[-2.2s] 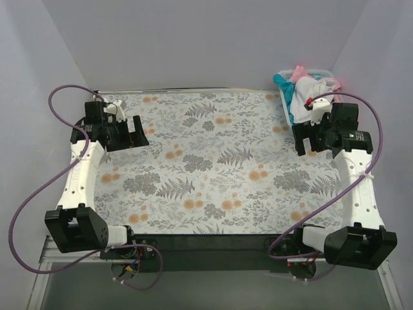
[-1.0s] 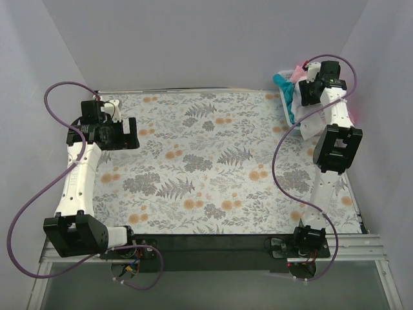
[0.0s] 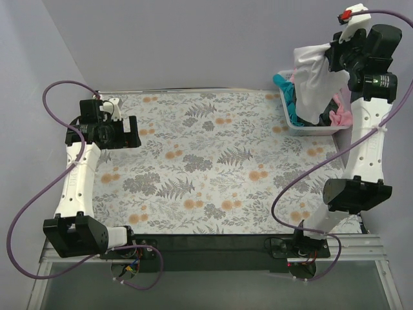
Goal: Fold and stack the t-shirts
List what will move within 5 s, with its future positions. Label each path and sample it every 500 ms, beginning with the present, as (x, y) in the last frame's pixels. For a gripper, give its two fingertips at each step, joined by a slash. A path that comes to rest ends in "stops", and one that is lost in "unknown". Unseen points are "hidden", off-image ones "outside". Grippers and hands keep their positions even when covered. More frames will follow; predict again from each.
white t-shirt: (316, 81) (221, 134) (208, 169) (208, 169) (208, 168) (208, 166) (216, 146) (213, 147) (198, 171) (189, 186) (189, 186)
robot's left gripper: (117, 144)/(141, 143) (124, 132)/(147, 131) (148, 159)/(165, 163) (195, 140)/(206, 151) (215, 143)/(222, 155) (218, 151)/(223, 158) (219, 117)/(221, 118) (203, 114)/(204, 115) (166, 195)/(167, 197) (157, 172)/(168, 182) (165, 156)/(178, 160)
robot's right gripper: (326, 51)/(327, 51) (233, 101)/(234, 100) (242, 158)/(255, 145) (253, 169)/(262, 164) (251, 171)/(257, 168) (251, 172)/(251, 172) (265, 141)/(266, 141) (240, 162)/(240, 161) (223, 191)/(224, 175) (220, 148)/(228, 140) (219, 147)/(222, 144)

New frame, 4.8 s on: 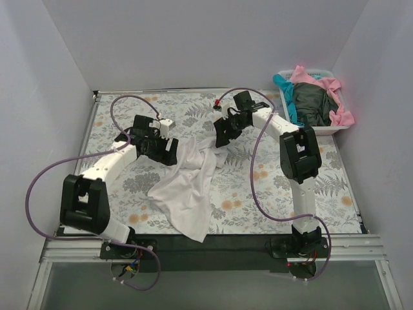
white t-shirt: (188, 186) (189, 187) (195, 186) (197, 185) (197, 186) (197, 187) (197, 187) (197, 183) (197, 171) (188, 167) (188, 167)
robot's left gripper: (163, 156)/(177, 162) (172, 159)/(173, 160) (146, 158)/(148, 158) (137, 162)/(146, 164) (185, 174)/(191, 186) (187, 191)/(191, 200) (187, 190)/(188, 192) (176, 157)/(178, 159) (157, 115)/(158, 116) (147, 104)/(154, 104) (148, 136)/(158, 137)
robot's right gripper: (217, 146)/(224, 140) (225, 151)/(225, 150) (248, 150)/(249, 150) (254, 159)/(255, 158) (253, 157)/(253, 156) (253, 157)/(253, 156) (253, 157)/(254, 156) (255, 157)/(255, 157) (251, 133)/(256, 128) (253, 139)/(260, 133) (251, 146)/(256, 141)

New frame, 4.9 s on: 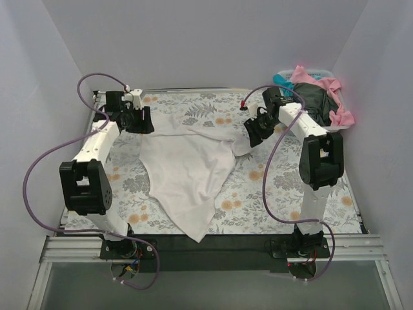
white t-shirt: (188, 167) (185, 164) (182, 161) (181, 159) (183, 158) (185, 158) (187, 157) (191, 152) stops
robot's left gripper: (144, 129)/(155, 130) (158, 169)/(166, 171) (135, 157)/(141, 158) (132, 145)/(140, 146) (136, 141)/(145, 143) (141, 152)/(151, 154) (141, 161)/(147, 162) (141, 158)/(150, 159) (169, 162)/(177, 171) (182, 187)/(188, 198) (178, 190)/(180, 192)
robot's right gripper: (251, 146)/(256, 142) (249, 152)/(252, 150) (258, 151)/(259, 151) (263, 133)/(264, 132) (262, 135)/(265, 132) (254, 147)/(260, 142) (262, 141)/(263, 140) (257, 121)/(266, 114) (249, 164)/(254, 160) (237, 174)/(245, 170) (250, 169)/(251, 169)

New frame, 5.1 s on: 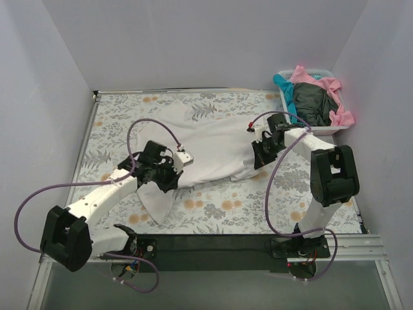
white t-shirt: (194, 151) (189, 149) (187, 148) (187, 148) (190, 151) (199, 160) (201, 161) (201, 162) (202, 163) (204, 163) (201, 169)
robot's left gripper: (176, 186)/(178, 188) (165, 166)/(166, 167) (159, 161)/(171, 166) (148, 160)/(163, 165) (139, 167)/(155, 170) (137, 175)/(151, 179) (153, 196)/(156, 203) (146, 210)/(147, 216) (142, 206)/(143, 212) (154, 163)/(158, 167) (135, 173)/(141, 175)
robot's right gripper: (255, 168)/(255, 168) (249, 146)/(256, 141) (250, 153)/(256, 149) (246, 166)/(251, 165) (256, 176)/(257, 176) (276, 196)/(277, 196) (279, 196)/(280, 196) (281, 196)/(282, 196) (281, 201)/(287, 193) (266, 154)/(269, 151) (262, 174)/(265, 172)

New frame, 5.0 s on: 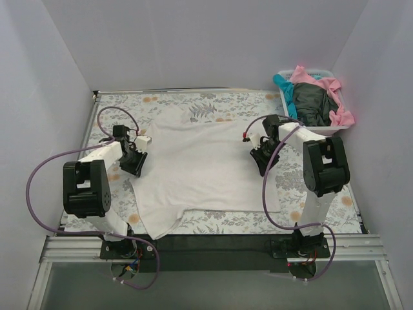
robot's left gripper: (135, 173)/(140, 175) (147, 99)/(156, 101) (172, 120)/(179, 121) (160, 114)/(169, 115) (153, 112)/(164, 112) (147, 117)/(159, 117) (149, 116)/(158, 116) (154, 114)/(156, 114) (153, 112)/(154, 112) (152, 113)/(153, 113) (147, 117)/(149, 117)
robot's right gripper: (261, 175)/(264, 173) (264, 116)/(267, 114) (258, 127)/(260, 126) (257, 127)/(262, 124) (263, 119)/(270, 116) (262, 119)/(268, 117) (261, 120)/(264, 119) (261, 119)/(262, 119) (263, 110)/(264, 109) (264, 112)/(265, 112) (270, 116)/(270, 116)

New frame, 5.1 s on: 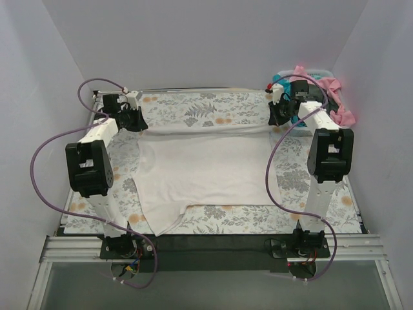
robot's left gripper: (147, 127)/(149, 127) (147, 142)/(149, 142) (146, 144)/(147, 144) (145, 146)/(151, 147) (153, 135)/(160, 135) (158, 138)/(160, 139) (159, 162)/(161, 164) (161, 144)/(168, 151) (182, 156)/(185, 159) (172, 153)/(178, 157) (151, 146)/(157, 147)
robot's right gripper: (270, 124)/(270, 123) (269, 142)/(270, 142) (269, 140)/(270, 139) (267, 143)/(274, 138) (267, 132)/(272, 128) (265, 137)/(270, 134) (267, 147)/(270, 145) (269, 144)/(272, 142) (268, 138)/(270, 137) (264, 135)/(266, 134) (259, 138)/(261, 137)

